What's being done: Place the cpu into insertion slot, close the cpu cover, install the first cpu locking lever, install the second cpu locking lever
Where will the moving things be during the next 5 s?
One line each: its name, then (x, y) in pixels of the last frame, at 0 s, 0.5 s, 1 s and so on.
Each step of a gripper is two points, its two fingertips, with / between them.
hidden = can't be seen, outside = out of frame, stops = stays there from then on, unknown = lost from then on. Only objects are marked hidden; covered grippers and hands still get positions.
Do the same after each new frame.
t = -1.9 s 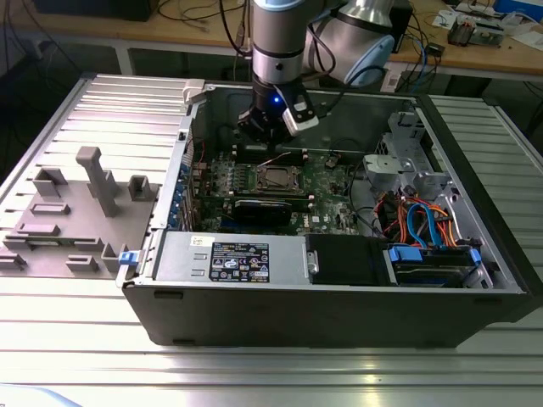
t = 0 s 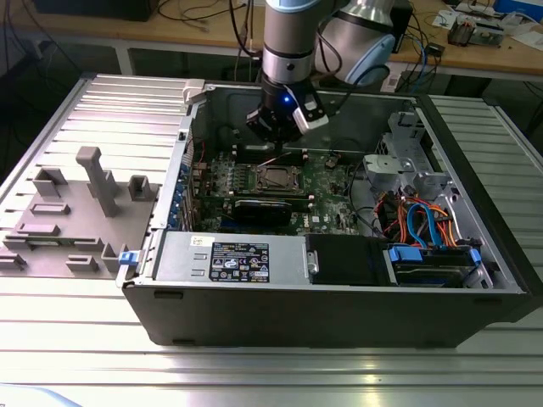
gripper: (277, 154)/(276, 154) (278, 155)/(278, 155) (280, 156)/(279, 156) (281, 156)/(280, 156) (281, 157)/(281, 157) (281, 159)/(281, 159) stops

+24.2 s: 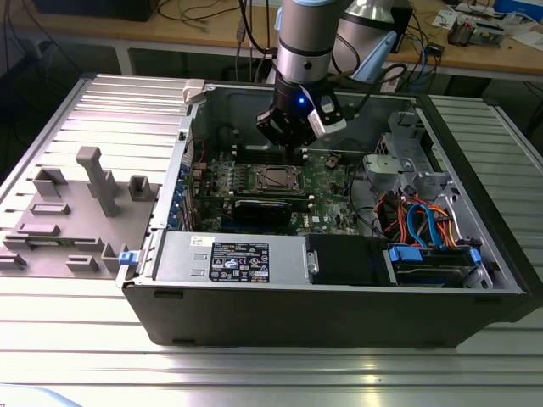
gripper: (288, 158)/(288, 158) (288, 159)/(288, 159) (288, 159)/(288, 159) (288, 160)/(288, 160) (288, 160)/(288, 160) (288, 160)/(288, 160) (288, 162)/(288, 162) (289, 168)/(288, 168) stops

